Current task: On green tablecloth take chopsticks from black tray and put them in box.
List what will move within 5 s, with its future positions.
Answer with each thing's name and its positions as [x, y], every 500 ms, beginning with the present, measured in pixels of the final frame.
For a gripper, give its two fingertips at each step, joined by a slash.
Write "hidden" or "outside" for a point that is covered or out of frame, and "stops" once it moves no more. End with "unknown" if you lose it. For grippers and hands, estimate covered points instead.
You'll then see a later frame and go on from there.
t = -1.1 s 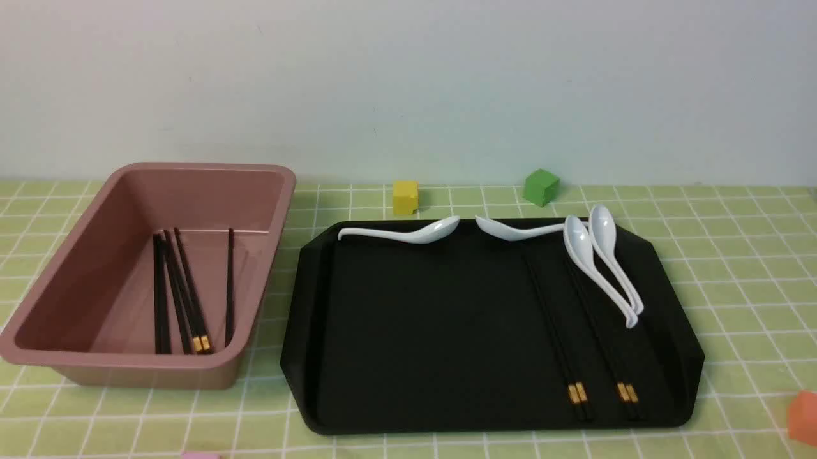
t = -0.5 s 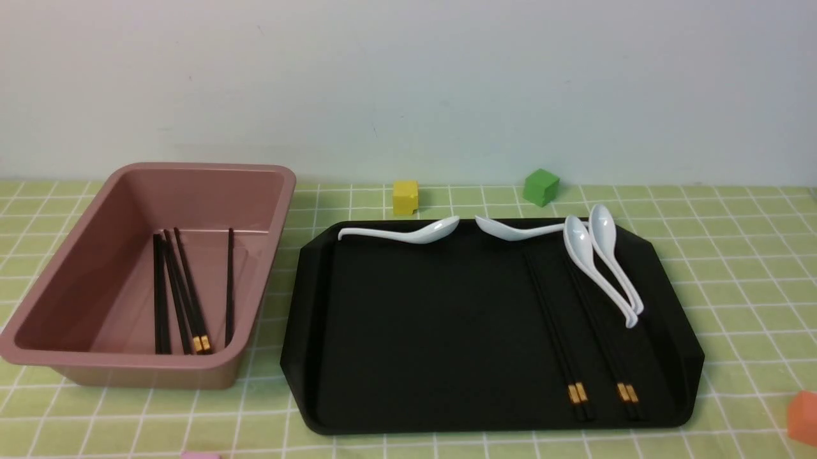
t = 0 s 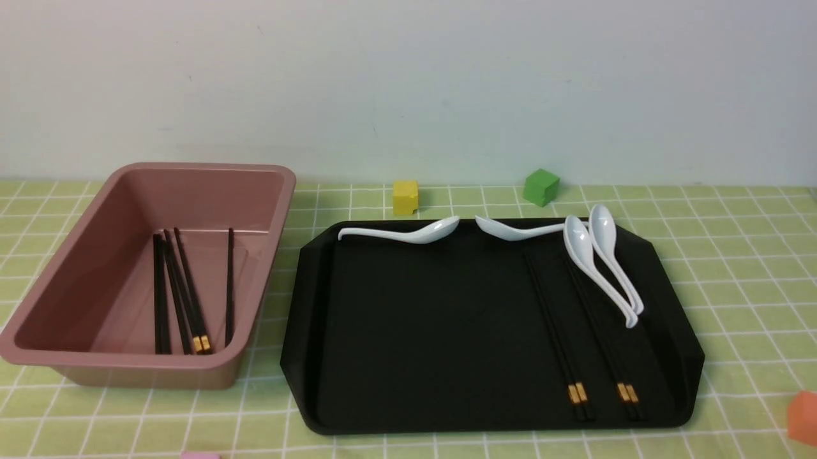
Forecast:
pair of black chopsticks with gold bands: [557, 334] [557, 334] [557, 334] [557, 334] [525, 306] [473, 260] [421, 214] [278, 208] [185, 248] [193, 292] [193, 292]
robot's right gripper: outside outside outside [666, 390]/[671, 389] [551, 378]/[589, 372] [566, 378]/[580, 376] [489, 297]/[504, 295] [237, 261]/[253, 258] [187, 308]/[214, 301] [318, 172]/[318, 172] [713, 250]/[713, 250]

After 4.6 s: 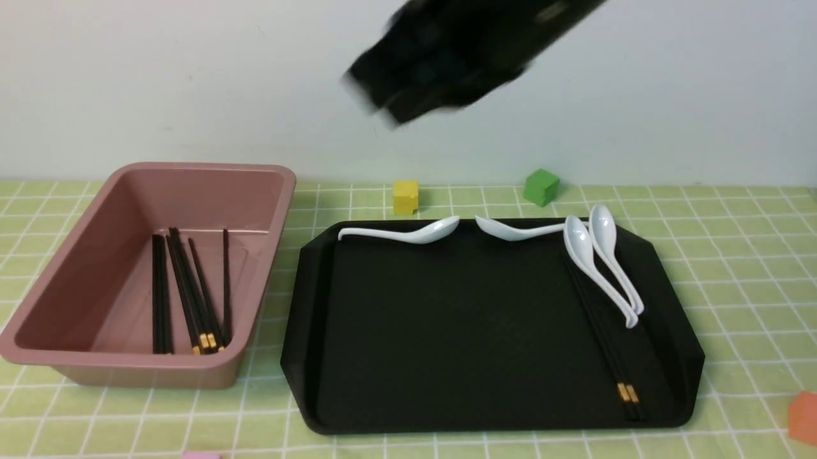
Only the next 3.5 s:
robot's right gripper: [397, 105]/[397, 105] [730, 313]/[730, 313] [738, 356]/[740, 354] [732, 360]/[734, 357] outside outside stops

